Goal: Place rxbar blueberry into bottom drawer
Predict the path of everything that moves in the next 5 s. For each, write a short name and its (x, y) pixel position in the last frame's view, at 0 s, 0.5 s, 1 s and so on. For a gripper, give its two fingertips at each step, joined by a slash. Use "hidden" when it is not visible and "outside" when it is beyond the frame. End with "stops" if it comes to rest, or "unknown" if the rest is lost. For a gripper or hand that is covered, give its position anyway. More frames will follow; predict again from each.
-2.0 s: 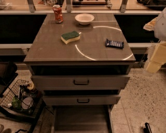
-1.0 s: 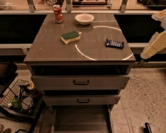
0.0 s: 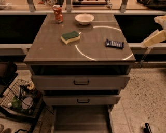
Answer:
white gripper with yellow fingers: (142, 46)/(155, 19) (138, 47)/(150, 24) (133, 47)/(143, 26) (127, 47)/(137, 28) (123, 47)/(131, 29) (119, 49)/(126, 31) (117, 51)/(123, 32) (115, 52)/(119, 35) (113, 51)/(116, 37) (111, 48)/(113, 38) (111, 46)/(113, 39)

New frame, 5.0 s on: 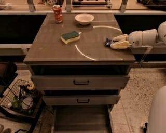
dark blue snack bar: (114, 43) (117, 43) (119, 43) (126, 42) (144, 41) (150, 57) (147, 79) (142, 93) (137, 106) (132, 120) (128, 127)
white gripper with yellow fingers: (111, 46)/(113, 39) (113, 46)/(115, 39) (115, 46)/(117, 39) (122, 46)/(124, 38) (139, 45)/(142, 35) (145, 62)/(148, 50) (142, 84)/(144, 72) (138, 98)/(139, 87) (134, 111)/(134, 101) (129, 124)/(129, 114) (125, 132)/(125, 122)

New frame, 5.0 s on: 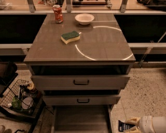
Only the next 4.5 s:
dark blue snack bar: (128, 127) (124, 126) (111, 120) (105, 121) (100, 122) (94, 122) (89, 119) (86, 118) (84, 119) (82, 121)
white gripper with yellow fingers: (125, 132)/(125, 122) (120, 130)/(121, 120) (108, 123)/(110, 116) (102, 124)/(105, 117) (97, 125)/(99, 118) (92, 124)/(94, 118) (87, 121)/(89, 115) (84, 121)/(86, 115) (82, 122)/(84, 116) (80, 124)/(82, 117)

